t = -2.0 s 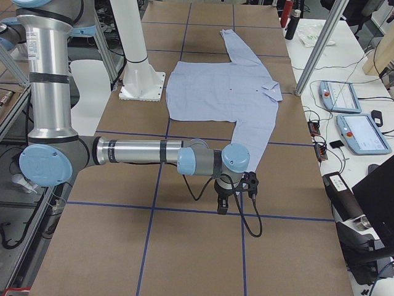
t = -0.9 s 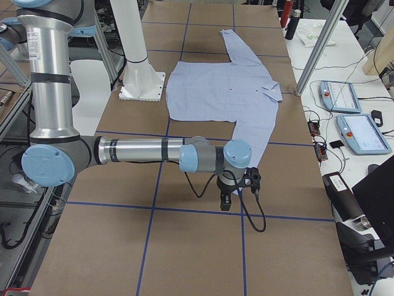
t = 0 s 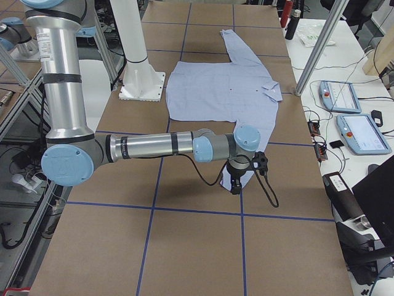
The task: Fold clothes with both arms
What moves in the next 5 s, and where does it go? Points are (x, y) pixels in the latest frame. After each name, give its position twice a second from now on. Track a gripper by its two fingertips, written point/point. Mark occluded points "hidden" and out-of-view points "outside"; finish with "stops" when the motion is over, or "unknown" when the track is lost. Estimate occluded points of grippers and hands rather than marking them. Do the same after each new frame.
robot's right gripper: (230, 172)/(232, 192) (233, 169)/(237, 187) (229, 166)/(232, 184) (226, 168)/(229, 185) (226, 172)/(229, 188) (224, 174)/(227, 190) (223, 176)/(226, 190) (223, 179)/(225, 188) (225, 180)/(225, 184) (230, 175)/(230, 176) (241, 156)/(242, 157)

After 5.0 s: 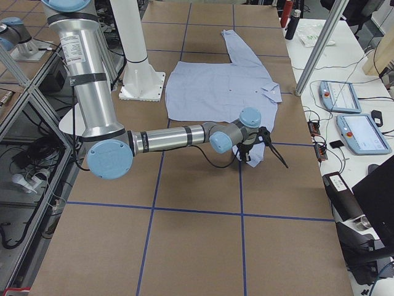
light blue shirt: (230, 96) (229, 93) (228, 92) (227, 90) stops
robot's right gripper: (241, 156)/(242, 158) (252, 124)/(252, 126) (251, 96)/(252, 97) (252, 81)/(253, 83) (258, 70)/(258, 72) (259, 66)/(260, 67) (253, 66)/(254, 67) (247, 66)/(248, 67) (245, 70)/(245, 72) (239, 70)/(240, 72) (234, 65)/(239, 73)

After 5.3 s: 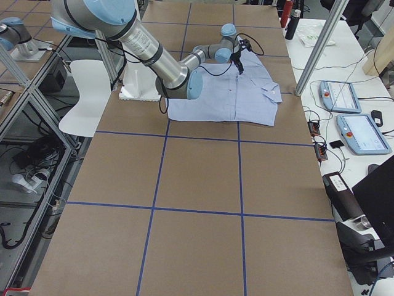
robot's left gripper: outside/(236, 1) (236, 3)/(235, 8) (227, 16)/(229, 20) (222, 26)/(226, 30) (222, 29)/(225, 33) (223, 30)/(225, 33) (224, 32)/(225, 33) (225, 32)/(225, 32) (227, 31)/(227, 31) (237, 28)/(237, 28) (247, 30)/(247, 30)
robot's right gripper: (236, 65)/(241, 73) (240, 64)/(243, 73) (235, 72)/(238, 82) (235, 75)/(238, 86) (236, 78)/(240, 89) (236, 79)/(240, 90) (236, 79)/(240, 90) (236, 82)/(240, 93) (237, 83)/(241, 94) (239, 86)/(243, 97) (241, 89)/(245, 101)

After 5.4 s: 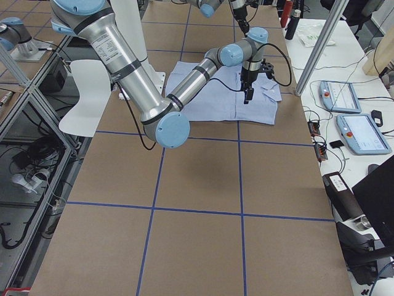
robot's left gripper: (247, 38)/(247, 38) (245, 43)/(245, 43) (242, 47)/(242, 47) (239, 60)/(239, 60) (235, 72)/(235, 72) (227, 82)/(227, 82) (225, 85)/(225, 86) (219, 83)/(215, 87) (218, 78)/(214, 82) (219, 60)/(216, 65) (221, 47)/(217, 53)
robot's right gripper: (242, 92)/(245, 104) (243, 94)/(246, 106) (242, 96)/(246, 108) (242, 97)/(245, 109) (242, 98)/(245, 110) (242, 99)/(245, 111) (242, 99)/(245, 111) (242, 99)/(245, 111) (234, 103)/(236, 116) (214, 102)/(214, 115) (196, 102)/(195, 114)

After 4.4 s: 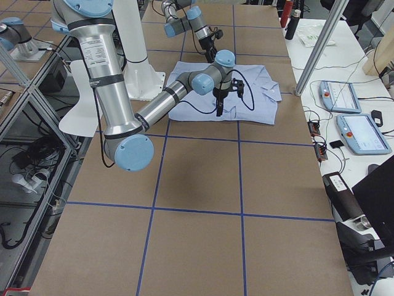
robot's left gripper: (219, 63)/(216, 68) (221, 49)/(217, 54) (220, 45)/(217, 50) (220, 44)/(217, 50) (220, 44)/(217, 49) (220, 43)/(217, 49) (220, 43)/(217, 49) (220, 43)/(217, 49) (218, 43)/(216, 50) (214, 44)/(212, 52) (204, 47)/(202, 54)
robot's right gripper: (217, 102)/(217, 116) (198, 102)/(198, 114) (182, 106)/(181, 118) (172, 110)/(171, 121) (169, 112)/(168, 121) (169, 115)/(168, 122) (169, 119)/(169, 119) (170, 114)/(170, 115) (172, 110)/(172, 110) (178, 104)/(178, 104) (180, 97)/(180, 97)

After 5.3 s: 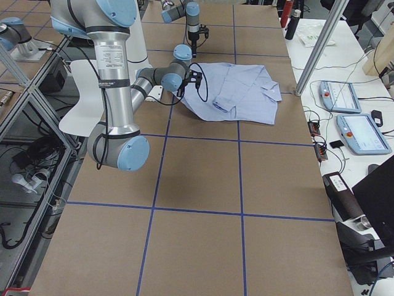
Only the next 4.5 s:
robot's left gripper: (195, 50)/(195, 57) (181, 57)/(182, 64) (177, 60)/(178, 66) (178, 61)/(179, 66) (178, 62)/(179, 66) (179, 62)/(179, 65) (179, 61)/(180, 65) (179, 62)/(180, 65) (180, 63)/(180, 63) (181, 60)/(181, 60)

